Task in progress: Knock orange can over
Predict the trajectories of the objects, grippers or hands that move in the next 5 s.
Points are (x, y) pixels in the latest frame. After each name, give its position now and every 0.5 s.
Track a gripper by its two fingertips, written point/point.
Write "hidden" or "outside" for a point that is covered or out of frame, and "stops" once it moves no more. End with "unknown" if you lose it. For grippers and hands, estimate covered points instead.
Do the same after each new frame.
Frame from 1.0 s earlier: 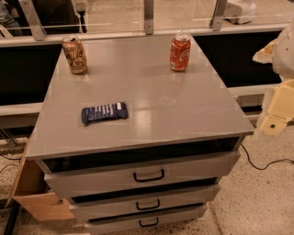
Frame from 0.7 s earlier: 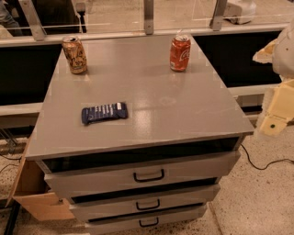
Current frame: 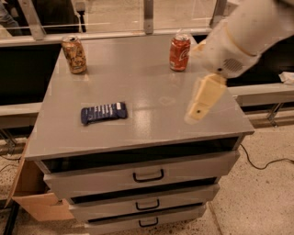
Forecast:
orange can: (74, 56) (74, 56) (74, 56) (74, 56) (74, 56) (74, 56) (74, 56) (73, 55) (70, 55) (76, 45) (84, 46)
robot gripper: (189, 121)/(190, 52) (154, 110)/(156, 46) (141, 104)/(145, 43) (120, 93)/(128, 40) (97, 76)/(108, 38) (77, 66)/(89, 39) (60, 67)/(72, 43) (54, 69)/(67, 46) (59, 66)/(65, 53) (67, 58)/(72, 45) (78, 60)/(82, 47)

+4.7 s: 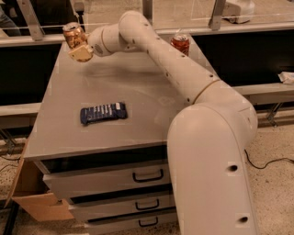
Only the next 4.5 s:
orange can: (78, 42) (87, 48) (96, 55) (102, 59) (102, 60) (102, 61) (95, 67) (88, 72) stops
robot gripper: (69, 55)/(74, 43) (82, 63)/(86, 49) (94, 71)/(97, 56) (103, 76)/(104, 61) (103, 78)/(105, 62) (105, 81)/(106, 61) (108, 84)/(108, 56) (112, 84)/(111, 53) (122, 78)/(119, 40) (131, 74)/(125, 30)

